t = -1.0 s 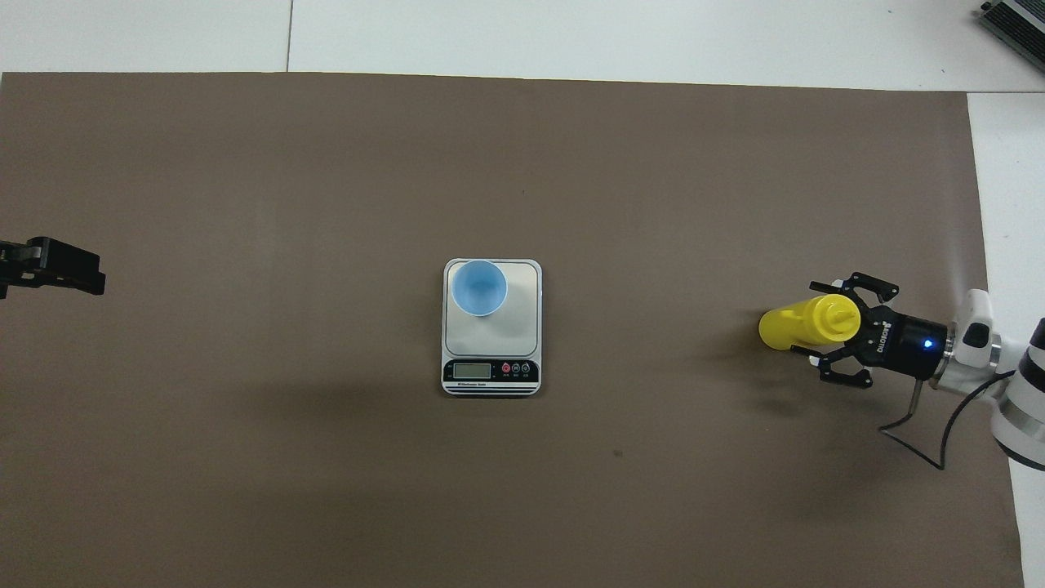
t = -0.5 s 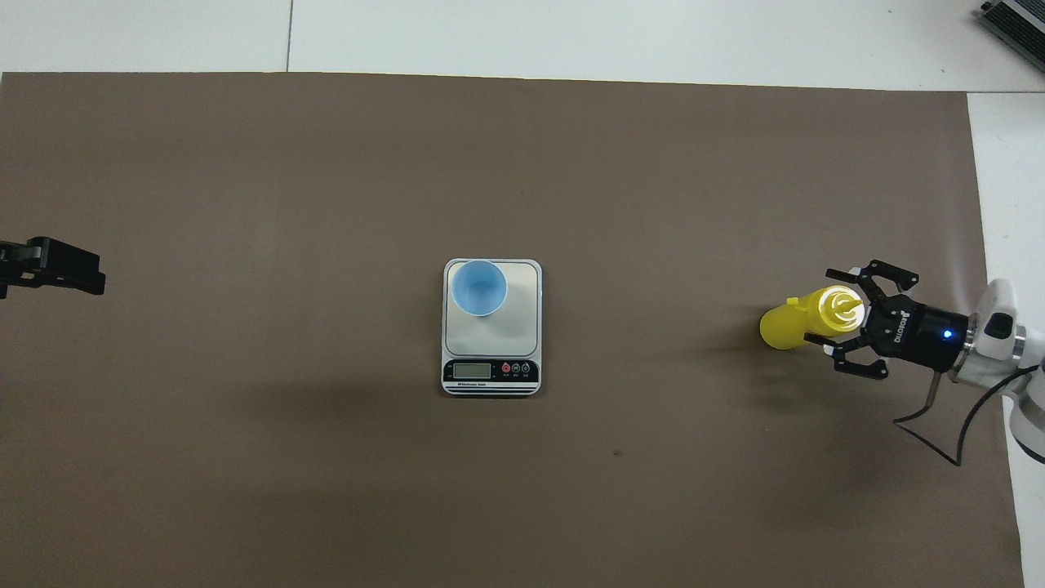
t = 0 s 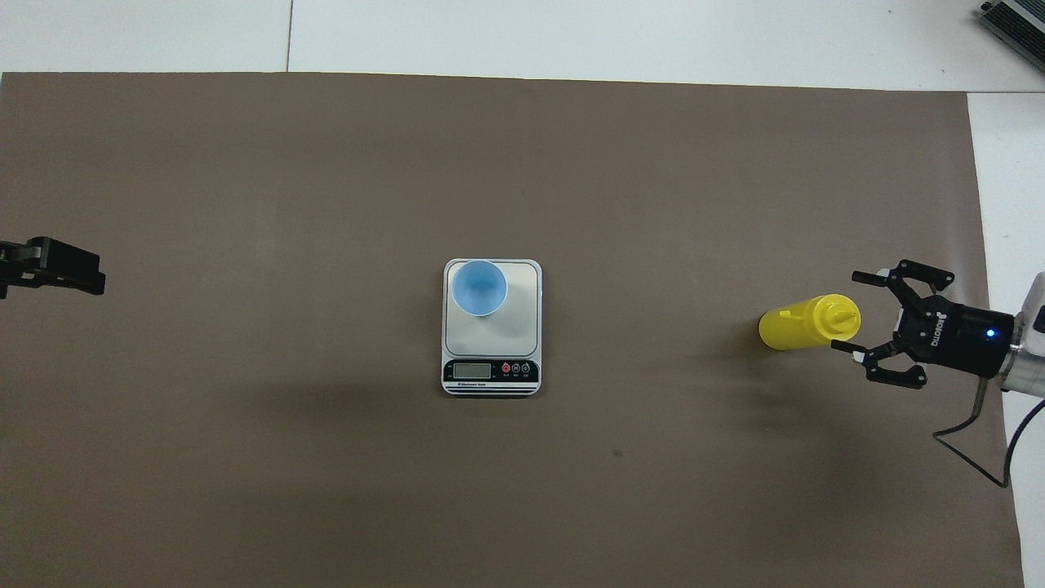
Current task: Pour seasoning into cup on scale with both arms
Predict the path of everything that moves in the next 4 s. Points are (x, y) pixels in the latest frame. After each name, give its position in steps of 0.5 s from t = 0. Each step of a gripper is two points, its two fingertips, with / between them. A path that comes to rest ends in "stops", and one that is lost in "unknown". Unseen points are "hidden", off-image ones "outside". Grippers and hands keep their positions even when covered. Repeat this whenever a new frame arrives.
robot's right gripper: (850, 276)/(830, 338) (870, 292)/(852, 355) (920, 277)/(887, 333) (975, 261)/(907, 296) (1003, 239)/(918, 245) outside/(956, 231) outside/(958, 240) outside/(962, 249) outside/(957, 253)

